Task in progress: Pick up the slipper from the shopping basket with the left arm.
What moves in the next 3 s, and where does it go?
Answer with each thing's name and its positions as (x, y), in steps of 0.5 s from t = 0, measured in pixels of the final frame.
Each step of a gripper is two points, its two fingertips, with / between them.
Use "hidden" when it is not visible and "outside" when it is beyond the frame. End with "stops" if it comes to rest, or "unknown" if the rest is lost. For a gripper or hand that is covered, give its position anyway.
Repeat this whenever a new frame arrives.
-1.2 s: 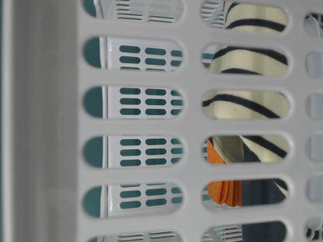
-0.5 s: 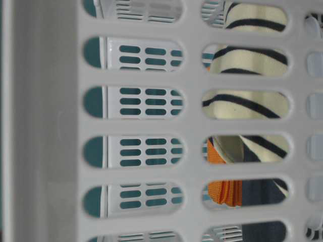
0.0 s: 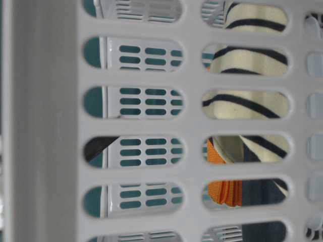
cream and navy striped slipper: (250, 121) (251, 118) (251, 115) (155, 90) (2, 53) hidden hidden
left gripper: (130, 126)/(121, 117) (173, 121)/(174, 107) (215, 116)/(227, 97) outside outside outside outside

